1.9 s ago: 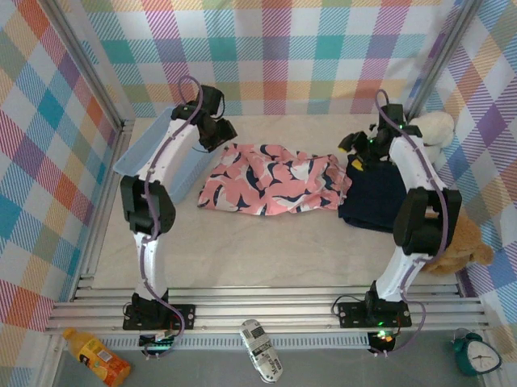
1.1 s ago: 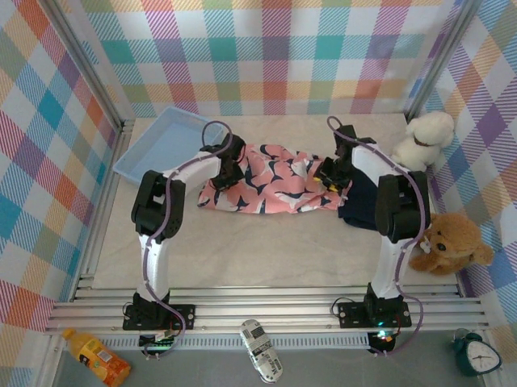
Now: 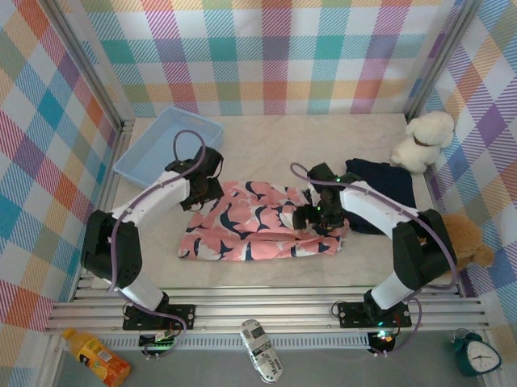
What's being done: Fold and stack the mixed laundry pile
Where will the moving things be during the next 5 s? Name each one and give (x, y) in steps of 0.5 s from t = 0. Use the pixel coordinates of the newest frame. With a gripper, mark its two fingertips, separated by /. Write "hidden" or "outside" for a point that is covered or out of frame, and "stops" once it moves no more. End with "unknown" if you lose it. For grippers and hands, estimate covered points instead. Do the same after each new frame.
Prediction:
pink shark-print shorts: (263, 223) (263, 223) (263, 220) (262, 216) (262, 212) (262, 211) (262, 210) (262, 209) (267, 203) (267, 203) (271, 199)
robot's left gripper: (191, 202)/(212, 194) (214, 199)/(232, 192) (219, 193)/(220, 193) (222, 149)/(223, 149) (213, 164)/(238, 158) (220, 222)/(221, 222) (220, 219)/(220, 219) (217, 219)/(217, 219) (211, 221)/(223, 217) (222, 196)/(236, 190) (225, 197)/(238, 194)
robot's right gripper: (299, 227)/(324, 226) (326, 195)/(350, 205) (329, 215)/(342, 224) (328, 213)/(342, 221) (329, 198)/(349, 205) (297, 192)/(313, 191) (288, 197)/(302, 195) (291, 198)/(294, 198) (309, 178)/(310, 178) (306, 182)/(317, 183) (314, 219)/(328, 223)

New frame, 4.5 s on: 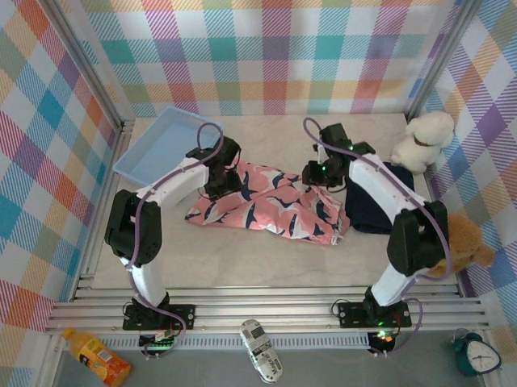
pink shark-print shorts: (267, 203) (271, 199) (274, 194) (275, 192) (274, 192) (273, 191) (273, 194) (275, 199) (276, 203) (273, 203) (261, 204)
robot's left gripper: (221, 196)/(236, 191) (225, 198)/(238, 195) (234, 165)/(251, 163) (244, 163)/(264, 159) (253, 184)/(271, 180) (256, 181)/(265, 179) (267, 199)/(268, 199) (303, 212)/(304, 212) (258, 188)/(262, 187) (230, 228)/(231, 228) (226, 223)/(226, 223)
robot's right gripper: (306, 181)/(317, 182) (314, 219)/(328, 223) (300, 225)/(316, 230) (303, 198)/(329, 209) (314, 227)/(335, 246) (319, 227)/(327, 234) (332, 214)/(333, 214) (335, 175)/(336, 175) (332, 179)/(334, 179) (322, 178)/(323, 177) (239, 179)/(267, 180)

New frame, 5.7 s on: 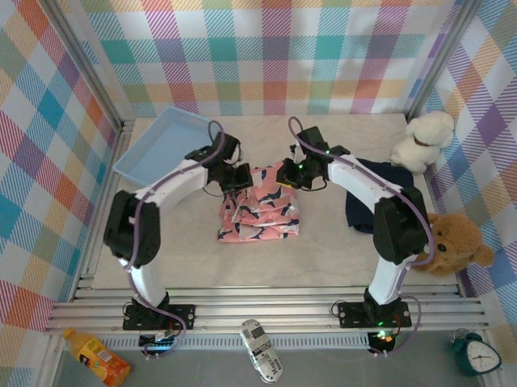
pink shark-print shorts: (260, 204) (258, 202) (266, 197) (275, 193) (287, 195) (299, 197) (302, 196) (303, 194) (318, 186) (357, 169) (372, 176)
robot's left gripper: (250, 185)/(250, 185) (252, 198)/(252, 198) (269, 170)/(287, 168) (282, 209)/(282, 209) (268, 228)/(268, 228) (242, 193)/(263, 189) (260, 205)/(281, 202) (276, 211)/(280, 210) (281, 198)/(282, 198) (329, 167)/(329, 166) (358, 196)/(359, 196)
robot's right gripper: (278, 181)/(282, 182) (279, 203)/(285, 206) (278, 199)/(292, 204) (300, 192)/(301, 193) (305, 211)/(310, 215) (313, 177)/(336, 188) (320, 204)/(344, 214) (322, 209)/(328, 212) (326, 185)/(326, 185) (371, 167)/(372, 167) (415, 194)/(416, 194)

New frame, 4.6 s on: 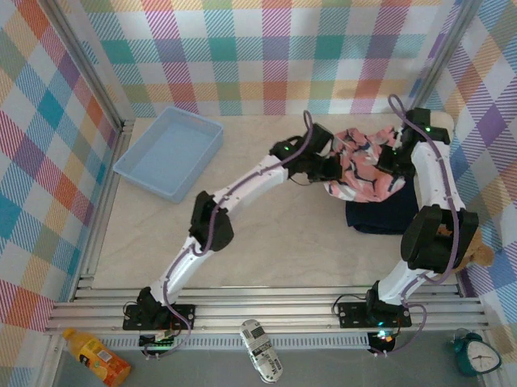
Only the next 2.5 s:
pink shark-print shorts: (365, 165) (374, 179) (382, 192) (386, 197) stops
robot's left gripper: (340, 176)/(340, 176) (362, 196)/(363, 195) (317, 189)/(344, 187) (222, 172)/(251, 171) (150, 207)/(180, 202) (159, 196)/(187, 192)
robot's right gripper: (385, 171)/(386, 171) (419, 201)/(420, 202) (405, 169)/(427, 189) (347, 187)/(371, 193) (341, 188)/(366, 189) (341, 185)/(367, 185)

